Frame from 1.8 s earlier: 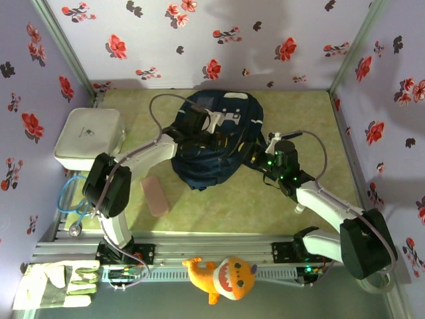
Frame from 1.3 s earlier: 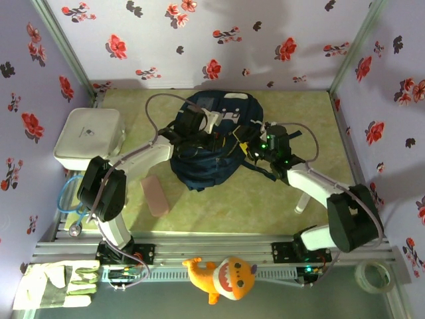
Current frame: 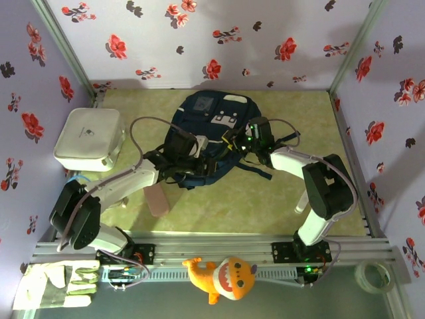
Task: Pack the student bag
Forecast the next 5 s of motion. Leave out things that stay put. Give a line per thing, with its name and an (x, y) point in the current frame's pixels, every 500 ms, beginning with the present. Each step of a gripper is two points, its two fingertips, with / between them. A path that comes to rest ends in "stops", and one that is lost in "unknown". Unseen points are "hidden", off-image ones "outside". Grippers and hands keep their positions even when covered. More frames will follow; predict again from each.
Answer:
navy blue backpack: (211, 136) (211, 136) (211, 136) (218, 138) (228, 140) (230, 141) (233, 141) (234, 141) (235, 142) (235, 141) (231, 137)
robot's left gripper: (205, 165)/(214, 166) (210, 169)/(212, 169) (212, 167)/(212, 167) (198, 166)/(198, 166) (191, 158)/(191, 158) (203, 160)/(203, 160) (203, 160)/(203, 160) (195, 152)/(195, 152) (196, 138)/(196, 138) (185, 131)/(193, 132) (151, 167)/(169, 163)
robot's right gripper: (223, 137)/(225, 140) (223, 136)/(224, 140) (213, 143)/(216, 150) (223, 144)/(224, 146) (239, 141)/(242, 146) (235, 145)/(238, 155) (241, 148)/(242, 150) (247, 145)/(248, 147) (247, 139)/(247, 141) (245, 141)/(246, 143) (236, 130)/(236, 131)

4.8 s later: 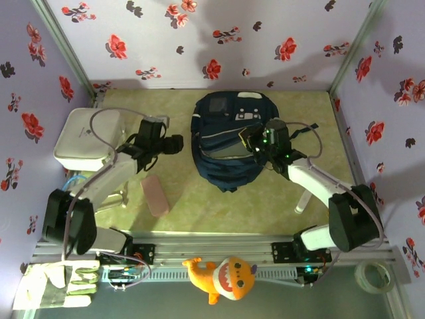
navy blue backpack: (233, 139) (227, 133) (227, 133) (224, 132) (221, 132) (218, 131) (218, 131) (218, 131) (218, 131) (219, 131) (222, 133)
pink pencil case: (155, 196) (155, 196) (155, 196) (168, 182) (186, 165) (201, 149) (210, 138) (213, 142) (213, 144) (213, 146) (216, 148)
robot's left gripper: (163, 140)/(179, 140) (140, 191)/(161, 184) (145, 198)/(164, 190) (152, 190)/(165, 184) (182, 157)/(192, 150) (197, 147)/(203, 136) (206, 138)/(210, 124) (204, 141)/(208, 125) (201, 151)/(206, 141) (191, 151)/(204, 144) (195, 133)/(210, 146)
robot's right gripper: (241, 134)/(241, 136) (232, 129)/(233, 130) (231, 129)/(232, 131) (229, 126)/(229, 128) (224, 115)/(225, 117) (223, 110)/(224, 112) (224, 108)/(224, 110) (223, 109)/(224, 111) (223, 110)/(223, 112) (226, 117)/(226, 119) (228, 118)/(228, 119)

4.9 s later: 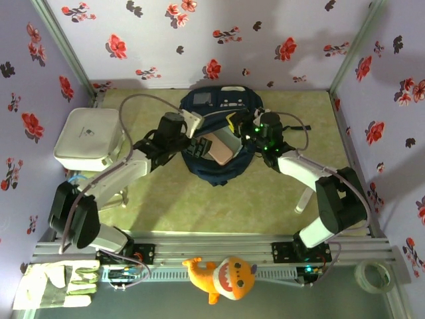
navy blue backpack: (221, 134) (227, 133) (230, 133) (231, 134) (231, 134) (226, 137) (218, 142) (218, 142) (218, 142) stops
pink pencil case: (216, 148) (219, 146) (221, 146) (224, 149) (224, 148) (221, 152) (215, 157) (215, 157) (212, 156) (203, 143) (209, 149)
robot's left gripper: (192, 131)/(209, 141) (200, 122)/(208, 134) (202, 119)/(212, 134) (196, 116)/(209, 133) (210, 118)/(217, 130) (205, 126)/(207, 128) (199, 124)/(201, 125) stops
robot's right gripper: (228, 117)/(228, 119) (235, 117)/(235, 119) (238, 120)/(239, 122) (239, 121)/(239, 123) (239, 121)/(239, 123) (231, 115)/(232, 120) (241, 125)/(249, 132) (228, 165)/(234, 170) (223, 163)/(230, 169) (218, 142)/(224, 147) (218, 150)/(224, 156)

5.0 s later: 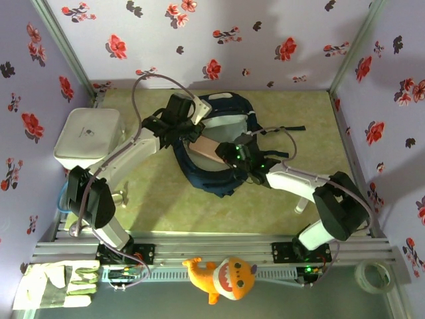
navy blue backpack: (215, 143) (215, 143) (214, 141) (213, 140) (214, 140) (213, 139) (212, 139) (210, 133) (211, 131) (213, 131) (216, 130)
pink pencil case: (209, 149) (209, 148) (208, 132) (207, 130) hidden hidden hidden hidden hidden hidden hidden
robot's left gripper: (200, 124)/(202, 125) (200, 124)/(202, 125) (200, 122)/(202, 124) (201, 122)/(205, 125) (195, 137)/(212, 149) (167, 132)/(183, 131) (174, 137)/(181, 132) (182, 133)/(182, 133) (185, 141)/(185, 141) (193, 143)/(193, 143) (201, 143)/(202, 143)
robot's right gripper: (218, 149)/(225, 155) (207, 156)/(215, 164) (211, 134)/(214, 137) (218, 135)/(225, 142) (262, 154)/(271, 165) (248, 158)/(259, 169) (235, 157)/(244, 166) (236, 151)/(244, 157) (247, 126)/(255, 133) (239, 135)/(251, 140) (206, 165)/(215, 166)

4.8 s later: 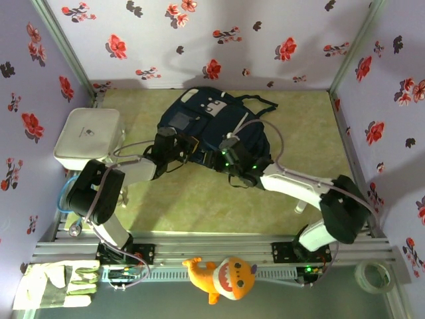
robot's left gripper: (198, 142)/(198, 142) (203, 146)/(204, 142) (192, 150)/(195, 144) (196, 145)/(198, 140) (198, 141)/(198, 141) stops
robot's right gripper: (209, 158)/(219, 160) (209, 153)/(217, 155) (214, 150)/(222, 152) (214, 148)/(222, 150) (209, 153)/(217, 155) (209, 148)/(217, 150) (214, 145)/(220, 147) (220, 147)/(221, 147) (231, 155)/(231, 155) (228, 158)/(232, 159) (236, 158)/(236, 159)

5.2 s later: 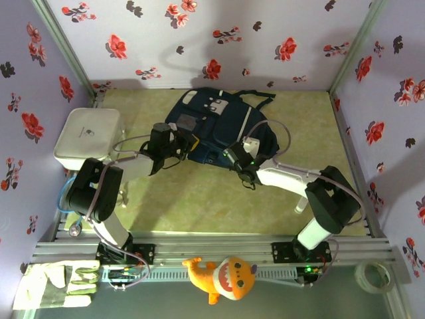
navy blue backpack: (222, 130) (216, 129) (201, 127) (201, 127) (202, 128) (207, 130) (212, 134) stops
robot's left gripper: (197, 140)/(197, 140) (179, 142)/(183, 135) (183, 146)/(185, 137) (188, 142)/(188, 139) (188, 143)/(188, 143) (188, 144)/(188, 143) (165, 138)/(171, 132) (163, 154)/(168, 145) (168, 151)/(171, 145) (172, 145)/(172, 145) (172, 145)/(172, 145)
robot's right gripper: (245, 160)/(245, 160) (230, 156)/(231, 156) (198, 153)/(198, 153) (196, 154)/(197, 154) (224, 154)/(224, 154) (221, 163)/(221, 163) (193, 165)/(193, 165) (180, 161)/(180, 161) (180, 161)/(180, 161) (185, 160)/(186, 160) (220, 159)/(220, 159)

